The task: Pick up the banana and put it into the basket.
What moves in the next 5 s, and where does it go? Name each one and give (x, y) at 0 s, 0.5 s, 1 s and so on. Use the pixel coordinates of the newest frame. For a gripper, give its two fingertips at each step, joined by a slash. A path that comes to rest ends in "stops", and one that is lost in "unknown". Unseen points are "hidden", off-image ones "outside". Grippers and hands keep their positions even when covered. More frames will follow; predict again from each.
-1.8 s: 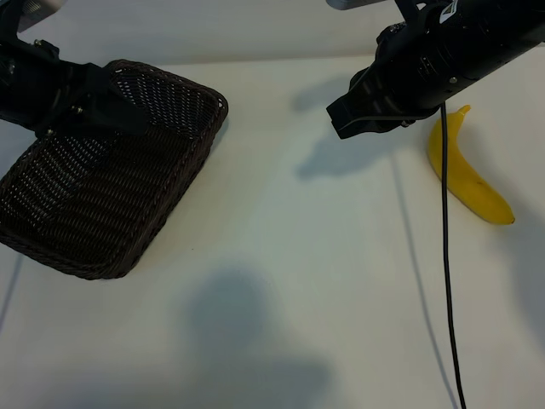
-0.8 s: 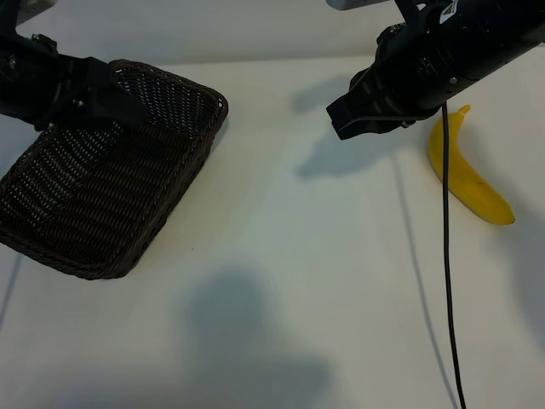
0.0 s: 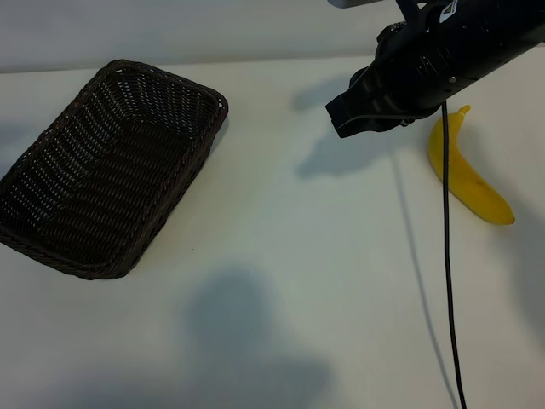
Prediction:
dark brown wicker basket: (110, 170) (110, 170) (110, 170) (128, 157) (137, 149) (142, 141) (192, 167) (240, 164) (247, 168) (254, 172) (261, 176)
robot's left gripper: outside outside outside (43, 249)/(63, 222) (71, 231)/(85, 215) (21, 177)/(42, 165) (76, 162)/(98, 157) (137, 156)/(156, 153) (162, 168)/(179, 165) (163, 166)/(181, 163) (136, 148)/(167, 142)

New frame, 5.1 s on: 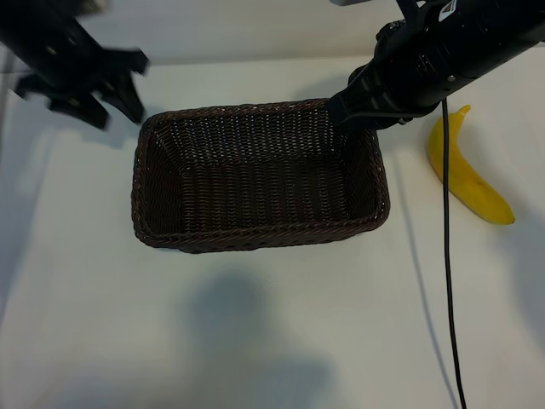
yellow banana: (464, 172) (464, 172) (464, 172) (464, 172) (464, 172) (466, 172) (472, 156) (450, 141) (386, 147) (322, 153) (295, 168)
robot's left gripper: (110, 126)/(144, 120) (134, 142)/(164, 133) (154, 157)/(183, 149) (153, 152)/(182, 145) (150, 142)/(179, 135) (150, 141)/(179, 134) (150, 140)/(179, 132) (146, 142)/(176, 135) (146, 146)/(175, 140) stops
robot's right gripper: (337, 124)/(352, 118) (336, 123)/(352, 117) (390, 134)/(422, 116) (429, 144)/(462, 126) (427, 162)/(457, 146) (440, 172)/(467, 158) (447, 166)/(469, 154) (437, 118)/(462, 109) (329, 117)/(352, 104) (274, 152)/(297, 140) (272, 160)/(300, 145)

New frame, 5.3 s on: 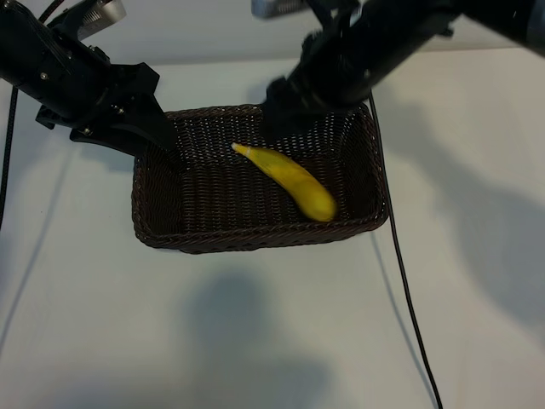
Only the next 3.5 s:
robot's right gripper: (265, 134)/(302, 117) (311, 103)/(342, 86) (354, 98)/(384, 82) (381, 108)/(411, 97) (381, 126)/(410, 114) (373, 134)/(401, 123) stops

